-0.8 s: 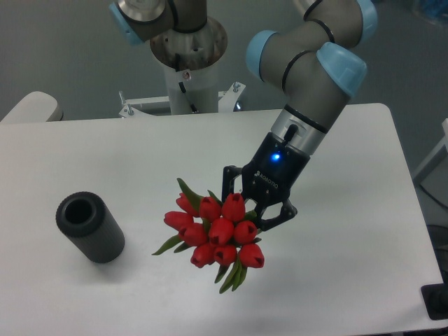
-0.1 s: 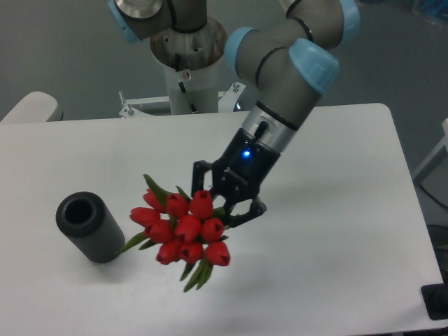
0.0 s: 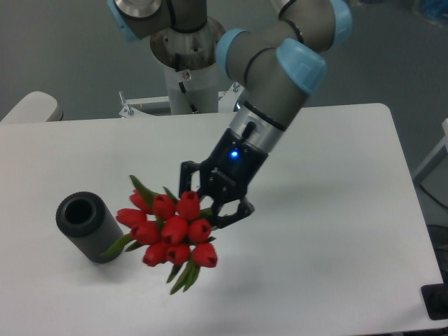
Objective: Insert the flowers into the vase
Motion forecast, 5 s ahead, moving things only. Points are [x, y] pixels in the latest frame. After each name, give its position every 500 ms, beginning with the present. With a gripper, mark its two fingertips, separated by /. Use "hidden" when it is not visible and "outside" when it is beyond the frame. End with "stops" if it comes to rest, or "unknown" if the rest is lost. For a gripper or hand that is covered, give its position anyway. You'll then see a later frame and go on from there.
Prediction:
red tulip bouquet: [169, 232] [117, 233] [66, 200] [36, 175] [23, 164] [33, 173] [44, 188] [56, 199] [64, 208] stops
gripper: [198, 238]/[183, 226] [141, 238]/[126, 226] [89, 217]/[77, 202] [44, 191]/[36, 173] [27, 189]/[21, 172] [44, 200]/[39, 183] [59, 210]/[53, 194] [70, 216]/[60, 184] [83, 223]/[69, 182] [111, 225]/[94, 188] [209, 225]/[180, 197]

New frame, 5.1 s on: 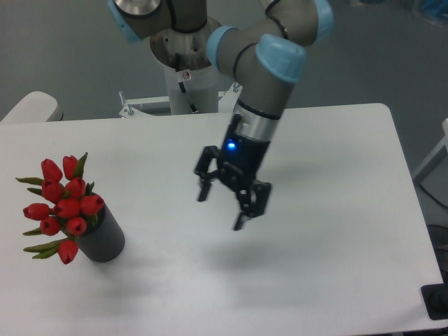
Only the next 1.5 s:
gripper: [227, 226]/[196, 199] [297, 239]/[259, 216] [324, 234]/[290, 208] [322, 235]/[288, 208]

